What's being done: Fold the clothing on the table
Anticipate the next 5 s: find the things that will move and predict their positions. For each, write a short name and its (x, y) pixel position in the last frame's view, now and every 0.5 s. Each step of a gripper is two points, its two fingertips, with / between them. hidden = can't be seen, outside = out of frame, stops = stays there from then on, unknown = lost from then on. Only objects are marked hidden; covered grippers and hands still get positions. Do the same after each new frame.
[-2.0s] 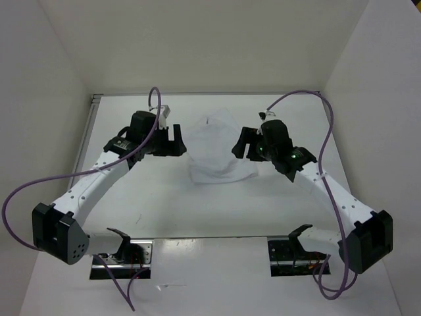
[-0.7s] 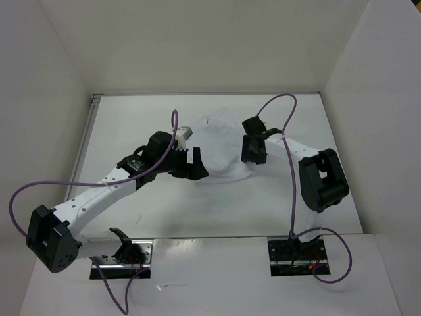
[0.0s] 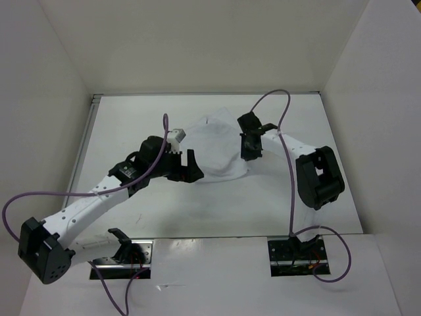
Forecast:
white cloth: (216, 149) (223, 133) (182, 108) (204, 138) (220, 154) (223, 157) (227, 156) (220, 148) (217, 153) stops
robot's left gripper: (185, 171)/(203, 174) (164, 151)/(181, 147) (160, 152)/(176, 148) (162, 157)/(178, 152) (170, 166)/(182, 162) (188, 180)/(194, 178) (204, 179)/(207, 178) (185, 154)/(185, 154) (173, 175)/(186, 170) (186, 180)/(192, 178) (195, 178)/(195, 178)
robot's right gripper: (247, 159)/(247, 159) (217, 98)/(217, 98) (192, 78)/(192, 78) (233, 128)/(233, 128) (262, 165)/(262, 165) (261, 169)/(261, 169) (262, 170)/(262, 170) (257, 174)/(257, 174) (256, 179)/(256, 179) (256, 178)/(256, 178) (253, 179)/(261, 181)

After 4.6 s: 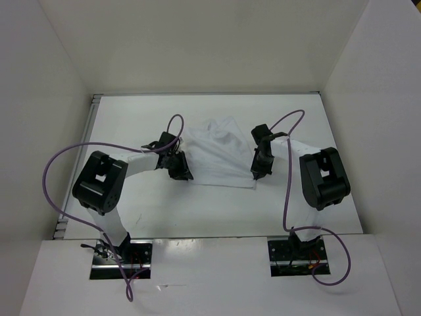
white cloth: (218, 155) (220, 155) (222, 155) (222, 153) (219, 136) (214, 104) (214, 124) (215, 144) (214, 85) (213, 155) (213, 162)
robot's left gripper: (191, 179)/(192, 178) (195, 178)/(195, 178) (196, 177)/(196, 177) (196, 177)/(196, 177) (195, 177)/(195, 177) (180, 89)/(180, 89) (179, 126)/(179, 126) (183, 115)/(183, 115) (175, 90)/(175, 90) (169, 191)/(179, 184) (180, 149)/(180, 149)
robot's right gripper: (256, 178)/(256, 178) (253, 180)/(260, 183) (250, 179)/(256, 182) (252, 181)/(258, 184) (253, 188)/(253, 188) (260, 90)/(260, 90) (258, 118)/(258, 118) (257, 110)/(257, 110) (256, 83)/(256, 83) (250, 179)/(258, 183) (246, 157)/(246, 157)

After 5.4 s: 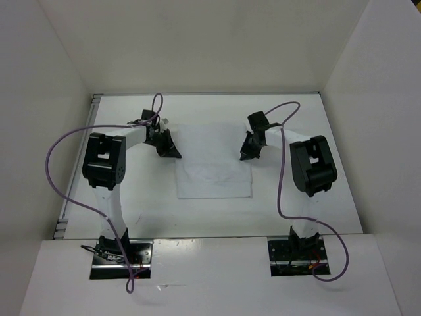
robot's left gripper: (181, 156)/(181, 156) (176, 137)/(182, 133) (166, 174)/(175, 171) (176, 190)/(180, 189) (180, 189)/(180, 189) stops
robot's right gripper: (241, 158)/(241, 158) (237, 143)/(241, 145) (248, 168)/(256, 172) (250, 175)/(257, 178) (251, 186)/(258, 189) (247, 188)/(253, 190) (245, 183)/(251, 186) (246, 194)/(250, 196) (245, 185)/(249, 187) (245, 185)/(249, 187) (249, 188)/(249, 188)

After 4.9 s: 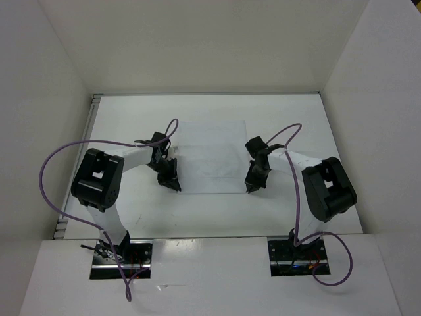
white cloth: (212, 157) (212, 142) (213, 149) (214, 156) (213, 152) stops
robot's left gripper: (180, 190)/(180, 190) (181, 160)/(181, 160) (175, 182)/(175, 182) (178, 161)/(178, 161) (176, 148)/(176, 148) (166, 122)/(174, 115) (175, 146)/(175, 146) (174, 161)/(174, 161) (179, 158)/(179, 158) stops
robot's right gripper: (248, 191)/(248, 191) (246, 163)/(246, 163) (251, 184)/(251, 184) (255, 163)/(255, 163) (249, 152)/(249, 152) (245, 118)/(250, 121) (223, 139)/(223, 139) (210, 163)/(210, 163) (203, 149)/(203, 149) (205, 145)/(205, 145) (216, 166)/(216, 166)

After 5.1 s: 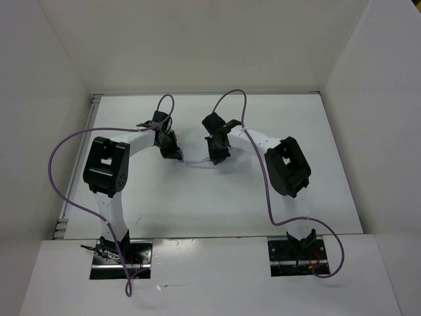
robot's left gripper: (181, 158)/(181, 158) (181, 158)/(181, 158) (181, 159)/(181, 159) (188, 125)/(192, 124) (188, 135)/(191, 134) (188, 136)/(190, 136) (191, 138)/(195, 136) (212, 161)/(212, 161) (213, 166)/(213, 166) (220, 166)/(220, 166) (209, 158)/(214, 157)
robot's right gripper: (214, 163)/(214, 163) (208, 138)/(208, 138) (211, 134)/(222, 133) (243, 145)/(255, 148) (250, 145)/(260, 149) (247, 149)/(254, 152) (245, 152)/(245, 152) (245, 152)/(245, 152) (245, 152)/(245, 152) (241, 140)/(241, 140) (234, 133)/(234, 133)

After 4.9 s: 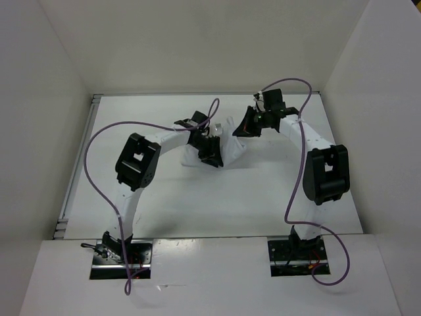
white cloth: (214, 145) (213, 144) (207, 144) (205, 145) (205, 146) (204, 148) (203, 151) (204, 154) (203, 155) (202, 156) (200, 158)
robot's left gripper: (218, 166)/(222, 165) (175, 145)/(176, 145) (186, 153)/(186, 153) (188, 154)/(188, 154) (184, 154)/(184, 154) (176, 118)/(177, 118) (184, 122)/(185, 122) (192, 147)/(192, 147) (189, 153)/(189, 153) (184, 152)/(184, 152) (172, 133)/(183, 128)
robot's right gripper: (234, 134)/(234, 134) (232, 129)/(232, 129) (215, 130)/(215, 130) (196, 136)/(196, 136) (183, 137)/(190, 140) (193, 131)/(193, 131) (195, 161)/(195, 161) (196, 166)/(196, 166) (193, 160)/(194, 160) (194, 178)/(194, 178) (205, 147)/(211, 150)

